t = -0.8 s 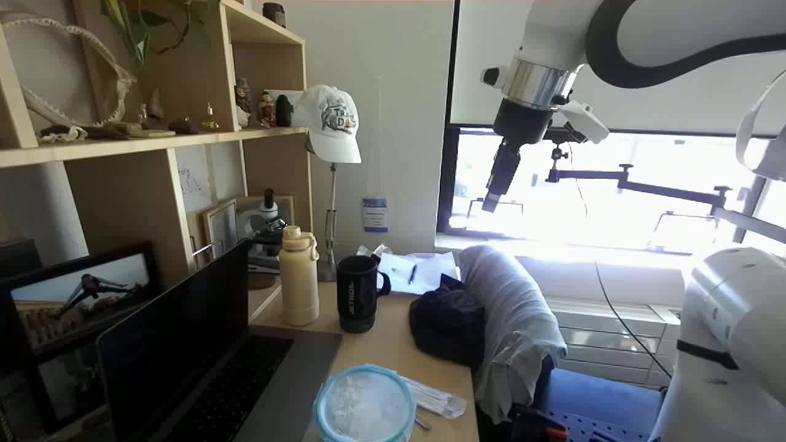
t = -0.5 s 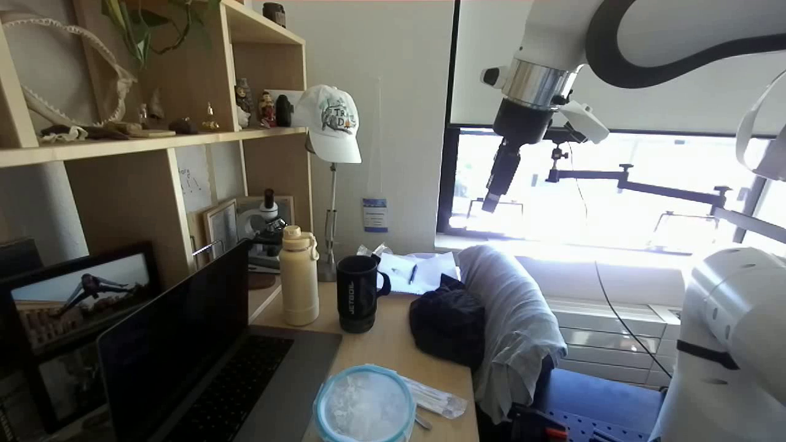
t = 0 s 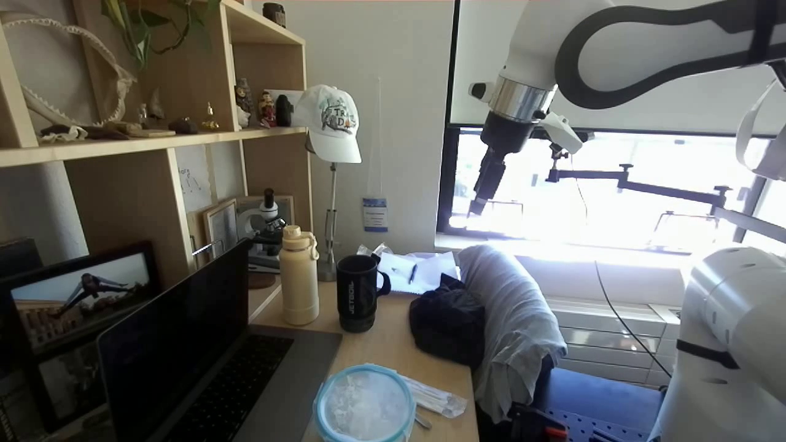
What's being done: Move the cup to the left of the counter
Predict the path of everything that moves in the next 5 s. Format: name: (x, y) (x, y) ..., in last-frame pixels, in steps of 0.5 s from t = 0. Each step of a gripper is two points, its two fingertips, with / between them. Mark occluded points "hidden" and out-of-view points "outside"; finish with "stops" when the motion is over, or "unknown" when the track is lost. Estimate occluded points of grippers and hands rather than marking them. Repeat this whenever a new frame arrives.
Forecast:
black Jetboil cup: (360, 293) (360, 293) (360, 293) (360, 293) (360, 293) (360, 293) (360, 293) (360, 293) (364, 290) (365, 274) (349, 255)
gripper: (476, 191)/(474, 212) (434, 191)/(436, 211) (394, 205)/(402, 227) (384, 229)/(395, 250) (374, 237)/(387, 258) (369, 247)/(382, 267) (363, 258)/(376, 278) (366, 270)/(375, 285) (370, 278)/(372, 281) (372, 273)/(373, 275) (362, 236)/(364, 237)

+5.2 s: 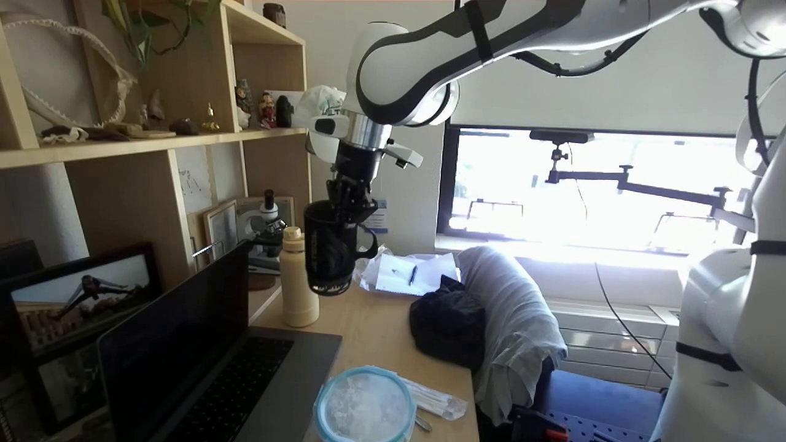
black Jetboil cup: (333, 248) (265, 284) (185, 322) (118, 370) (102, 432) hidden hidden hidden hidden hidden hidden
gripper: (342, 234)/(344, 235) (280, 267)/(283, 268) (209, 300)/(213, 301) (143, 352)/(147, 354) (137, 424)/(142, 425) outside outside outside (92, 397)/(159, 417) (173, 268)/(216, 291) (276, 206)/(299, 227)

